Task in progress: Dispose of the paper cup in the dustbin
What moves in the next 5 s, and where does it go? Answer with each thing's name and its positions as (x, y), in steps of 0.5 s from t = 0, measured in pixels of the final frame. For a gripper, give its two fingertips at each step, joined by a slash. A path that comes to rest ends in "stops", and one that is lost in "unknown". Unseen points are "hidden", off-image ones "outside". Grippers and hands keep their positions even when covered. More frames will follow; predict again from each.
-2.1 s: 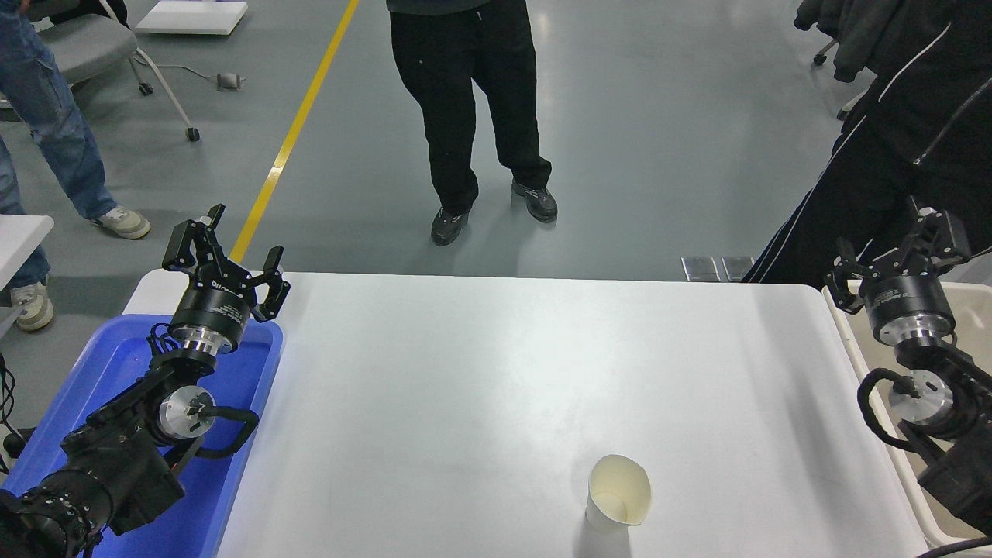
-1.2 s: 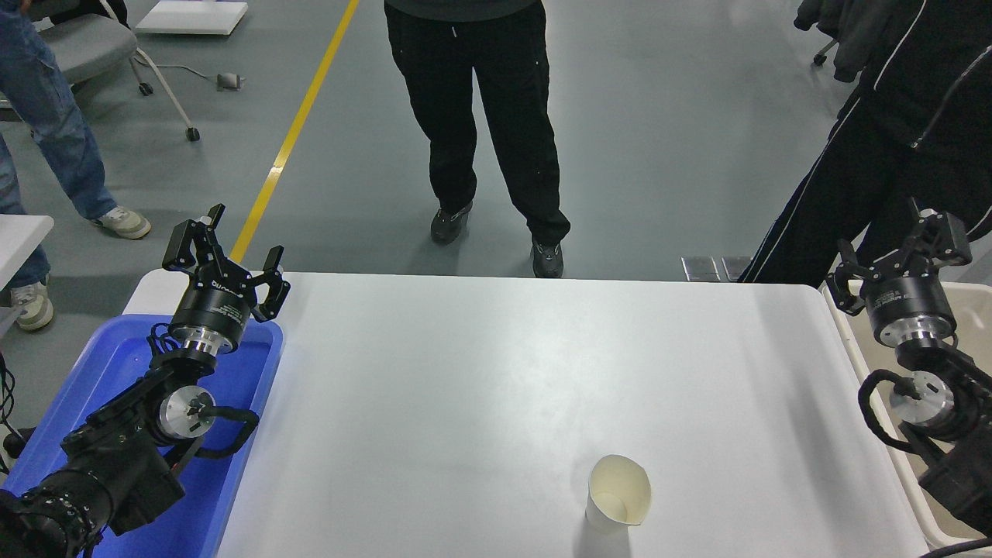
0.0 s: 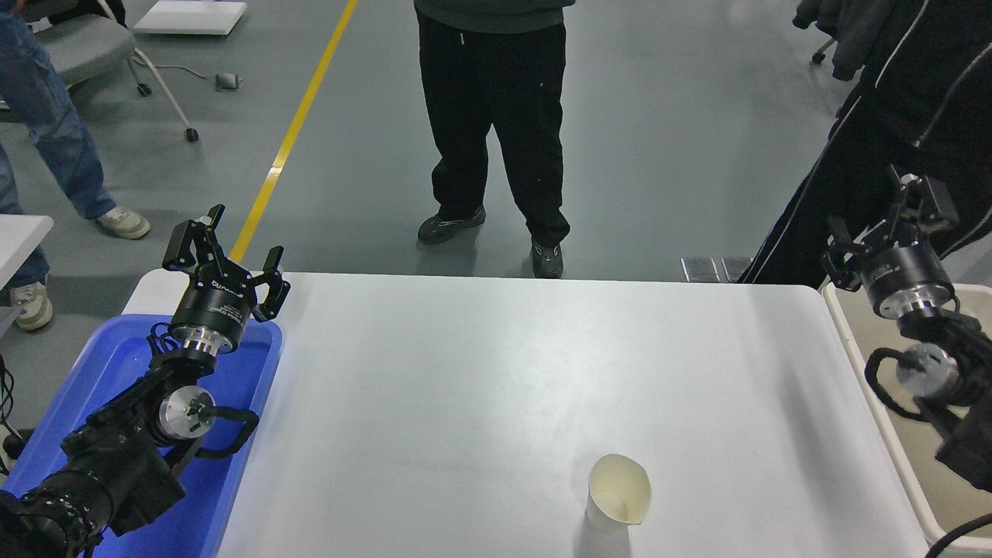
white paper cup: (618, 494) (618, 494) (618, 494) (618, 494) (618, 494) (618, 494) (618, 494) (618, 494) (626, 490) (640, 481) (643, 457)
robot's right gripper: (898, 163)/(840, 209) (807, 129)/(800, 184) (728, 173)/(767, 201) (644, 258)/(693, 257) (605, 379)/(652, 360) (597, 448)/(642, 426) (611, 480)/(656, 456) (621, 495)/(658, 475) (637, 484)/(640, 483) (651, 480)/(651, 480) (654, 471)/(654, 471)

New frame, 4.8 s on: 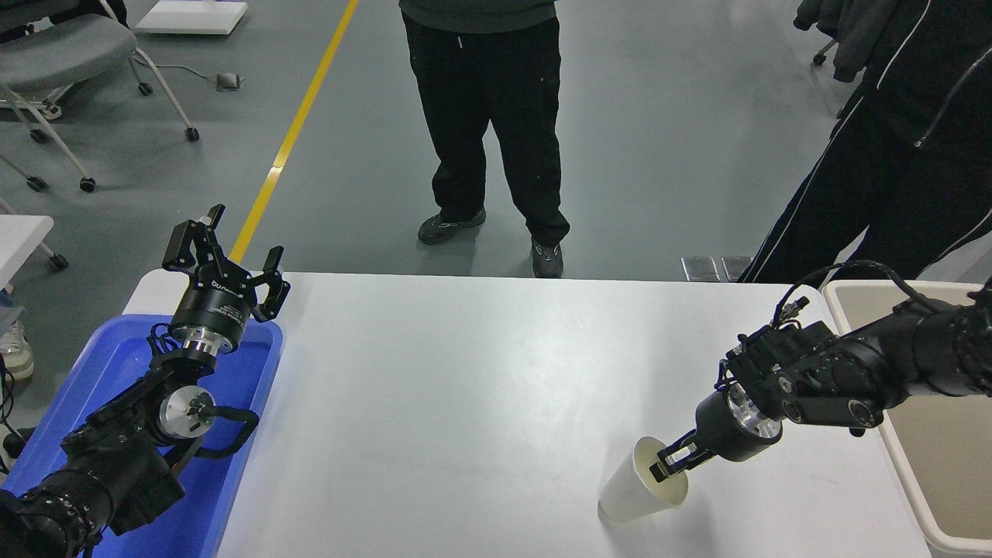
white paper cup: (643, 480) (642, 416) (644, 322) (687, 237) (844, 188) (975, 184) hidden hidden hidden (964, 404) (925, 459)
robot's right gripper: (653, 479)/(653, 479) (651, 425)/(651, 425) (660, 303)/(660, 303) (699, 240)/(699, 240) (855, 174)/(855, 174) outside outside outside outside (977, 405)/outside (972, 375)/outside

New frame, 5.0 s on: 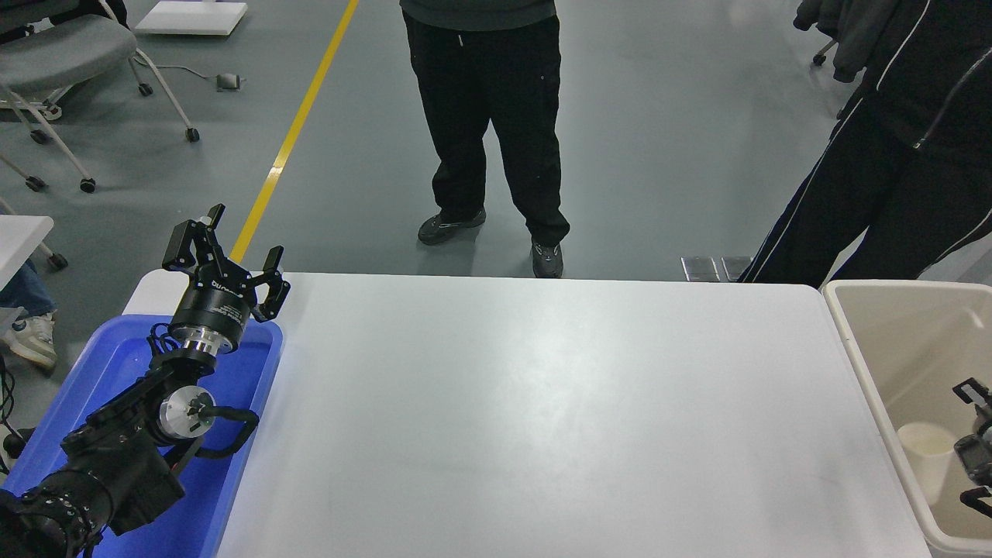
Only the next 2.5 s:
robot's right gripper: (972, 376)/outside (977, 264)/outside outside/(990, 160) outside/(932, 58) (917, 103)/(857, 159) (871, 176)/(811, 220)

